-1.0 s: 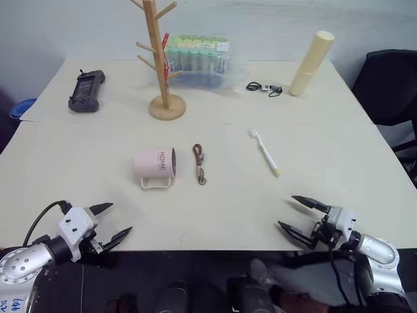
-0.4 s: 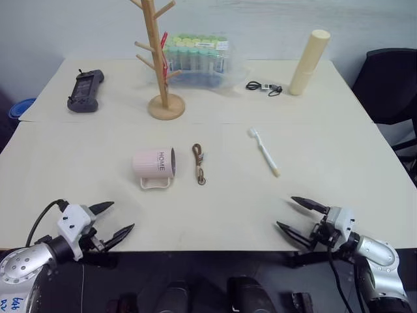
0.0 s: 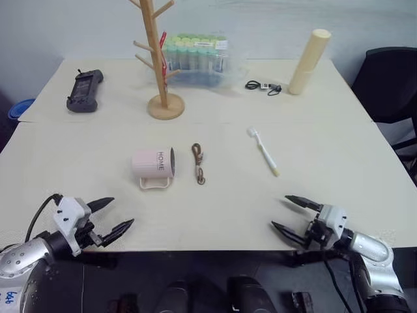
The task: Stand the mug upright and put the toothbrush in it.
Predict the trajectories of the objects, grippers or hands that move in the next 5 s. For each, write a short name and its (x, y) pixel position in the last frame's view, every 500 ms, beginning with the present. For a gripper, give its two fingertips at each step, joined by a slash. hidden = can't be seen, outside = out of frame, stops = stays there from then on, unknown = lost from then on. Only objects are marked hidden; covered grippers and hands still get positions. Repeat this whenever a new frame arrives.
pink mug: (154, 166) (149, 165) (149, 165) (148, 165) (148, 165) (150, 165) (152, 164) (158, 164) (180, 162) (223, 168) (215, 175)
brown cord lanyard: (199, 163) (195, 161) (195, 161) (273, 155) (330, 165) (334, 171) (338, 176) (342, 180) (346, 181) stops
left gripper: (115, 198)/(134, 219) (126, 188)/(144, 214) (126, 196)/(145, 221) (149, 192)/(165, 220) (169, 187)/(183, 218) (158, 183)/(171, 213) (147, 179)/(160, 207) (154, 175)/(164, 199) (185, 177)/(191, 188) (229, 184)/(235, 189) (204, 191)/(214, 210)
right gripper: (285, 196)/(271, 222) (206, 142)/(188, 162) (197, 158)/(193, 163) (274, 152)/(270, 156) (325, 161)/(321, 166) (306, 172)/(300, 187) (287, 184)/(279, 208) (272, 190)/(261, 220) (276, 193)/(262, 222) (282, 197)/(266, 224) (297, 199)/(278, 223)

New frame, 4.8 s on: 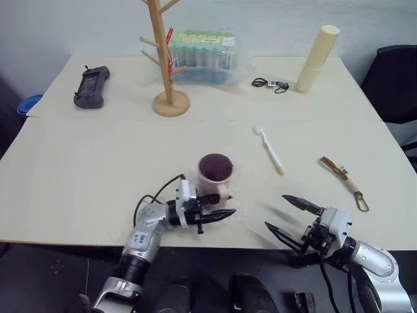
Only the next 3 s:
pink mug: (216, 176) (214, 173) (212, 173) (208, 173) (204, 173) stops
brown cord lanyard: (345, 181) (347, 182) (345, 181) hidden hidden (334, 174) (334, 174)
white toothbrush: (269, 150) (272, 150) (269, 149) (267, 147) (261, 112) (212, 117) (193, 147)
left gripper: (229, 196)/(237, 210) (167, 183)/(180, 211) (141, 170)/(155, 198) (157, 160)/(171, 191) (157, 158)/(172, 190) (150, 168)/(166, 195) (143, 171)/(161, 196)
right gripper: (281, 195)/(265, 222) (321, 205)/(297, 226) (295, 149)/(274, 167) (270, 154)/(267, 158) (265, 127)/(261, 130) (221, 133)/(215, 143) (204, 132)/(196, 150)

